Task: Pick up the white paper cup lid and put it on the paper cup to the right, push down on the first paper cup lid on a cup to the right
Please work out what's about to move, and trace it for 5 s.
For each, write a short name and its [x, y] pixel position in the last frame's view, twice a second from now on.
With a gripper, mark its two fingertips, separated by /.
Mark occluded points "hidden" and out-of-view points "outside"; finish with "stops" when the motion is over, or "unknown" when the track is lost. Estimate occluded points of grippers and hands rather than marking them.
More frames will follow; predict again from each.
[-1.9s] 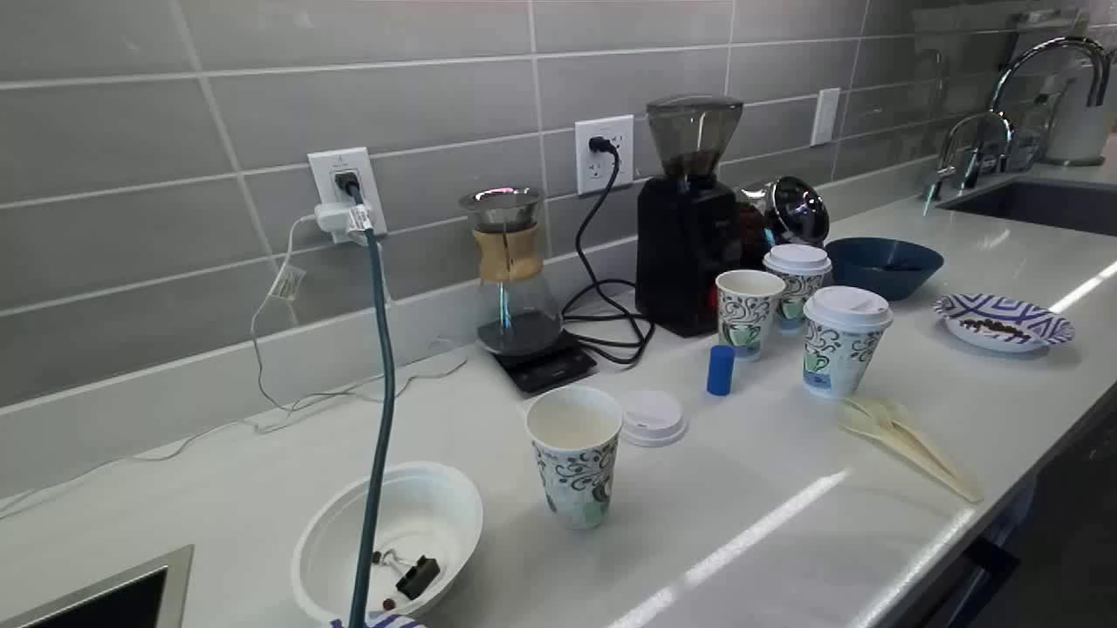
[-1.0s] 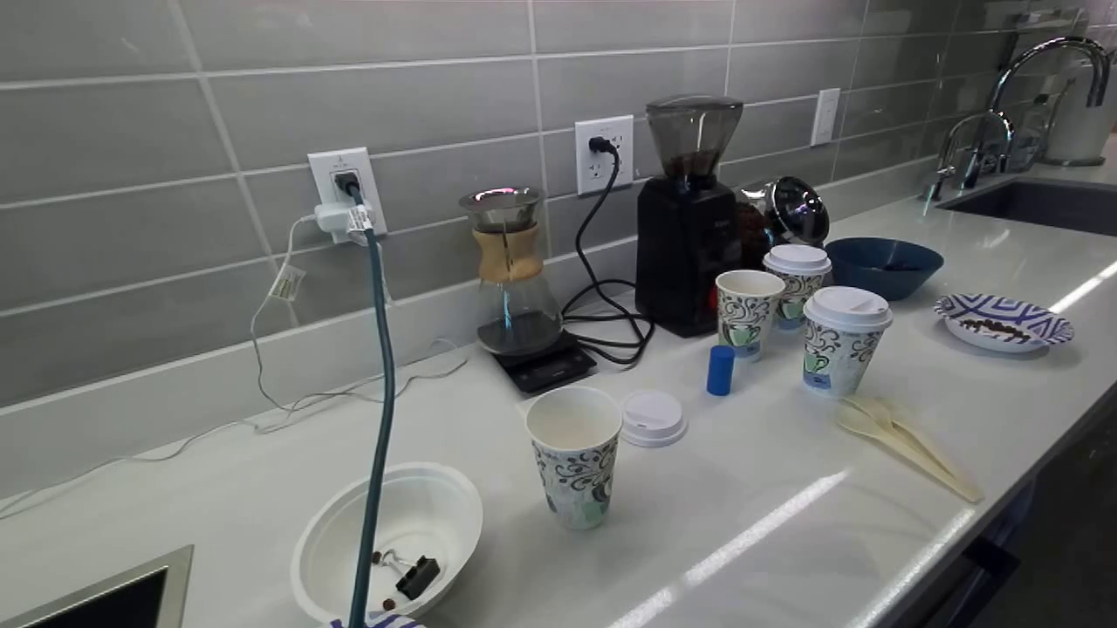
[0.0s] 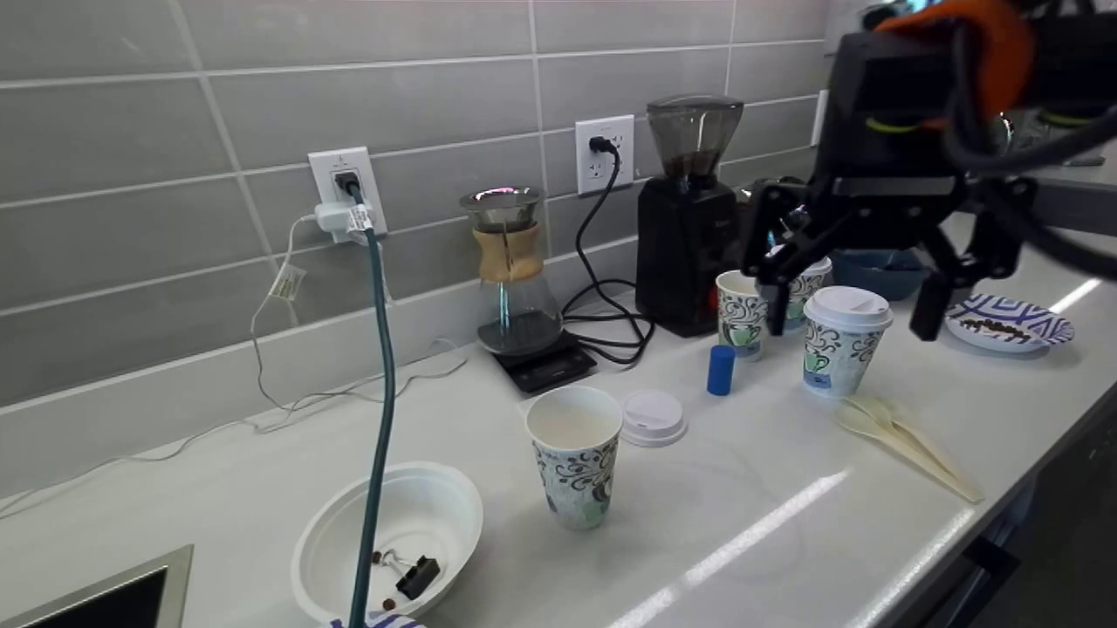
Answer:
gripper: [918, 333]/[782, 329] [787, 371]/[680, 353] [729, 395]/[637, 379] [727, 392]/[636, 377] [705, 412]/[621, 393] [686, 407]/[610, 390] [681, 406]/[609, 392] [682, 410]/[612, 396] [685, 418]/[616, 404] [678, 417]/[616, 406] [673, 414]/[619, 404]

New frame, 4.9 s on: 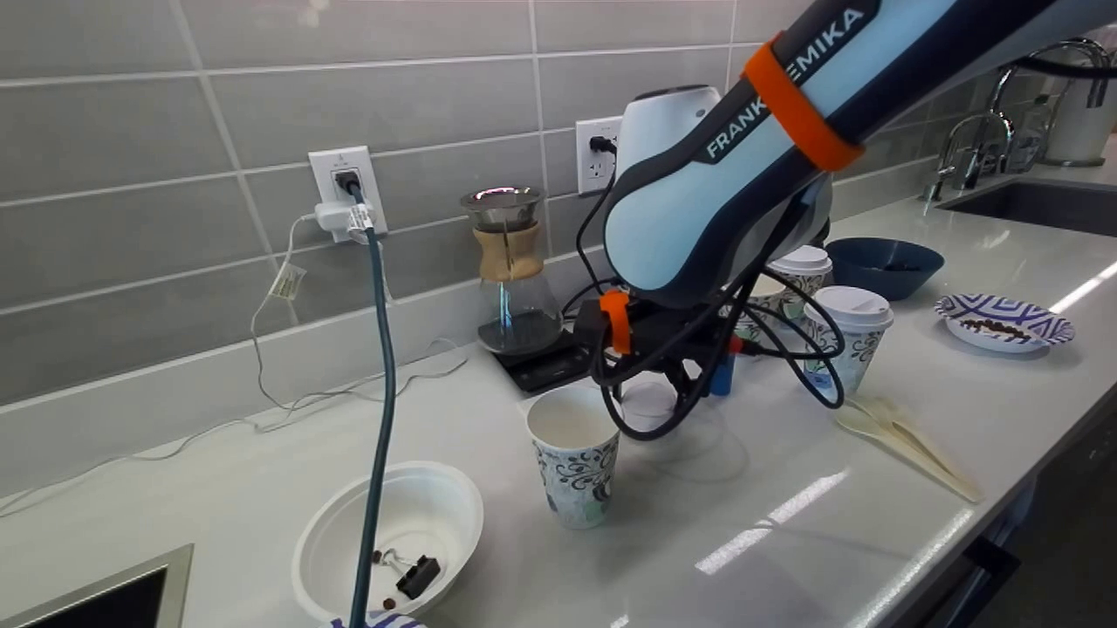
white cup lid: [648, 410] [648, 373] [648, 337] [682, 280] [717, 247] [738, 245] [748, 254] [753, 261] [754, 266] [756, 274] [754, 276]
gripper: [674, 415]/[619, 405] [669, 399]/[616, 388] [671, 347]/[622, 336] [706, 287]/[656, 276] [744, 256]/[694, 245] [765, 255]/[717, 243] [771, 267]/[724, 256] [780, 269]/[727, 256] [785, 270]/[730, 257] [785, 280]/[729, 267] [779, 281]/[725, 268]

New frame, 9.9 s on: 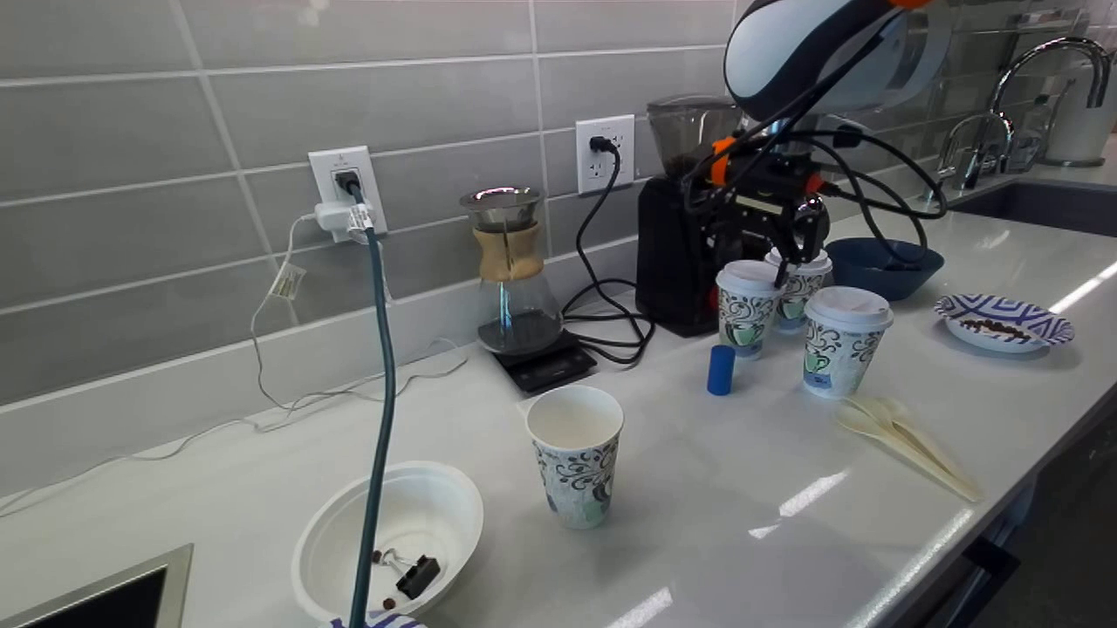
gripper: [777, 285]/[719, 264] [779, 272]/[717, 253] [768, 272]/[708, 253] [776, 268]/[715, 249] [785, 257]/[726, 243] [775, 265]/[731, 255] [779, 267]/[729, 257] [780, 273]/[731, 263] stops

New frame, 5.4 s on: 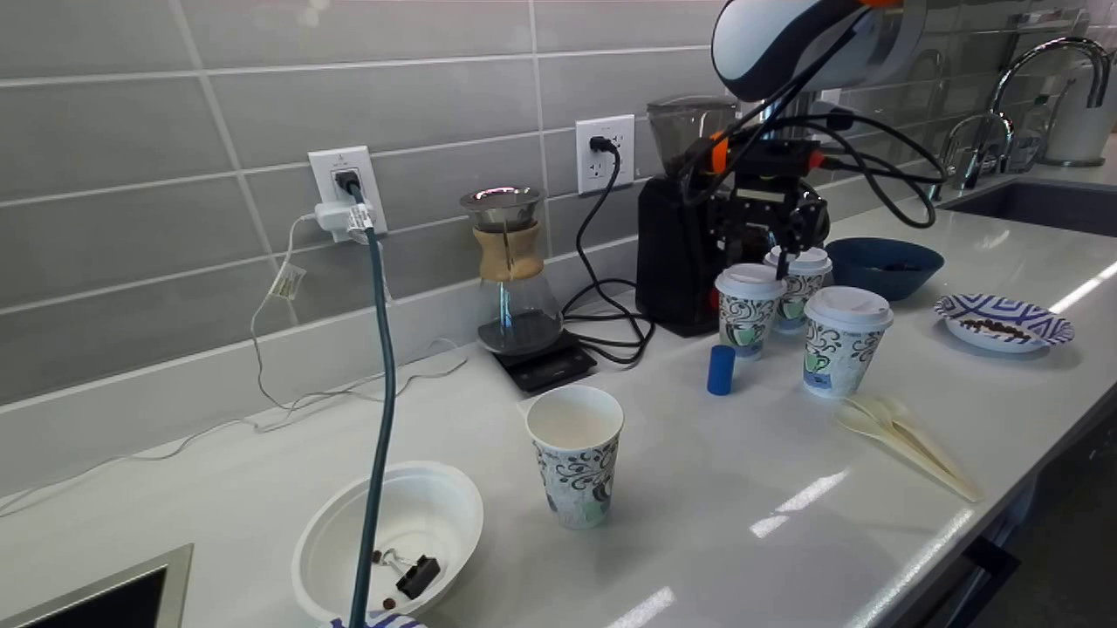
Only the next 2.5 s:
gripper: [780, 277]/[731, 267] [779, 270]/[727, 259] [802, 238]/[734, 225] [871, 234]/[789, 230] [942, 177]/[855, 177] unknown

